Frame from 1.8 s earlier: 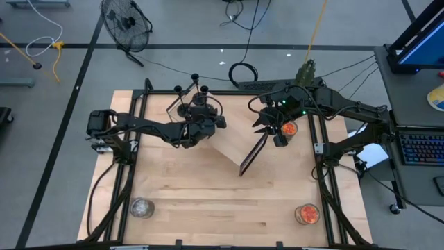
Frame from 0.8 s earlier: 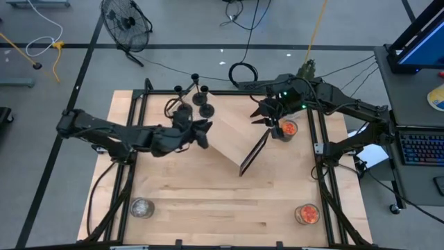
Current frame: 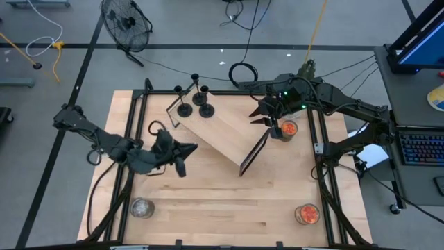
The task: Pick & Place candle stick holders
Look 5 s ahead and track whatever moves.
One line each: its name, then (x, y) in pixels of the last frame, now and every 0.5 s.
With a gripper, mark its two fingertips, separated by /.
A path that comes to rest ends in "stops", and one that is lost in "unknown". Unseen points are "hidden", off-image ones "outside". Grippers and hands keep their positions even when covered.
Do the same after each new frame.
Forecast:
grey glass candle jar: (142, 208) (142, 208) (142, 208) (142, 208) (142, 208) (143, 208) (143, 208) (144, 208) (146, 209) (149, 209) (177, 189)
robot's left gripper: (199, 144)/(199, 144) (186, 170)/(186, 170) (158, 200)/(158, 200) (140, 193)/(141, 195) (142, 187)/(142, 195) (141, 189)/(142, 199) (143, 192)/(144, 201) (144, 195)/(144, 203) (143, 201)/(143, 202) (146, 199)/(146, 199) (171, 181)/(171, 181)
robot's right gripper: (251, 122)/(250, 117) (251, 129)/(250, 124) (250, 143)/(249, 139) (249, 145)/(249, 140) (249, 145)/(249, 140) (250, 146)/(249, 142) (251, 154)/(250, 149) stops

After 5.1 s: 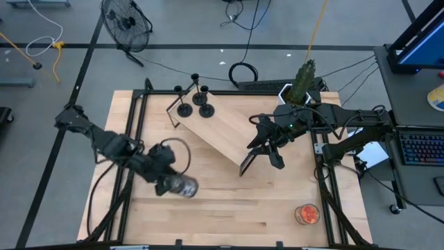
grey glass candle jar: (183, 185) (214, 162) (233, 141) (223, 135) (224, 137) (224, 135) stops
robot's left gripper: (177, 175)/(177, 175) (205, 151)/(205, 151) (224, 131)/(224, 131) (212, 126)/(212, 126) (214, 129)/(214, 129) (214, 127)/(215, 127) (213, 123)/(216, 125) (213, 119)/(216, 121) (202, 125)/(205, 128) (195, 137)/(198, 141) (195, 144)/(198, 147)
robot's right gripper: (249, 153)/(248, 148) (250, 153)/(248, 148) (252, 149)/(250, 144) (255, 145)/(254, 139) (256, 144)/(255, 138) (258, 145)/(257, 139) (258, 144)/(257, 139) (268, 133)/(269, 127) (287, 128)/(289, 123) (298, 135)/(302, 131) (306, 134)/(310, 132)

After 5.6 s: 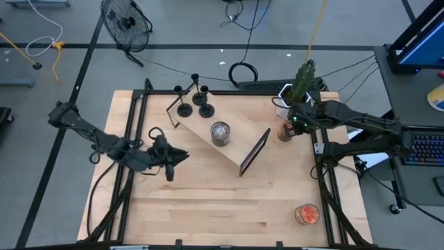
orange glass candle jar: (287, 131) (287, 131) (287, 131) (287, 131) (286, 129) (285, 127) (283, 125) (270, 119) (256, 113) (246, 116) (238, 120)
robot's left gripper: (189, 153)/(190, 156) (182, 157)/(182, 160) (180, 157)/(180, 160) stops
robot's right gripper: (298, 128)/(302, 126) (295, 124)/(300, 124) (294, 131)/(299, 132) (297, 127)/(301, 128) (295, 129)/(299, 131) (297, 129)/(297, 129) (295, 124)/(295, 124) (291, 108)/(291, 108) (268, 107)/(268, 107) (256, 108)/(256, 108) (247, 112)/(247, 112)

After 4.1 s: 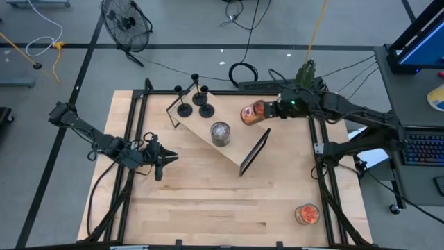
orange glass candle jar: (254, 112) (245, 116) (238, 120) (237, 119) (233, 119) stops
robot's right gripper: (266, 107)/(266, 107) (254, 109)/(254, 109) (247, 113)/(247, 113) (246, 112)/(246, 112) (244, 112)/(244, 112) (240, 111)/(240, 111) (236, 109)/(239, 108) (234, 114)/(235, 113) (227, 123)/(227, 123) (235, 143)/(235, 143) (271, 174)/(271, 174)

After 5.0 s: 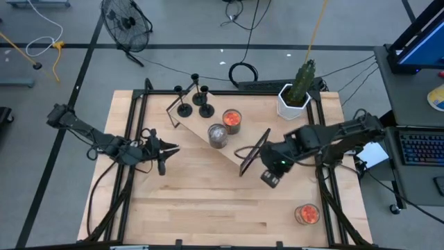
orange glass candle jar: (307, 214) (307, 214) (307, 214) (307, 214) (307, 214) (308, 214) (308, 214) (308, 213) (306, 211) (295, 203) (279, 188)
robot's right gripper: (271, 174)/(271, 174) (300, 188)/(300, 188) (308, 194)/(315, 191) (311, 199)/(319, 193) (316, 206)/(322, 198) (316, 207)/(321, 200) (316, 206)/(319, 203) (318, 205)/(318, 205) (318, 205)/(318, 205) (312, 201)/(312, 201) (291, 183)/(291, 183)

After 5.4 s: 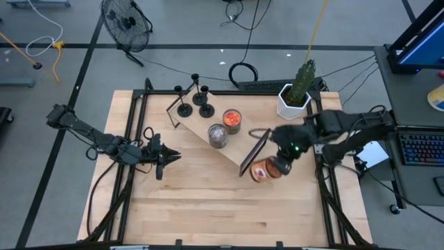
orange glass candle jar: (264, 170) (251, 144) (247, 141) (245, 140) (243, 139) (243, 140) (242, 140) (241, 140) stops
robot's right gripper: (276, 163)/(276, 163) (262, 136)/(262, 136) (253, 131)/(253, 131) (246, 128)/(247, 127) (245, 127)/(246, 126) (253, 131)/(253, 130) (259, 139)/(259, 139) (252, 142)/(252, 142) (258, 142)/(258, 142) (269, 139)/(269, 139) (278, 157)/(278, 157)

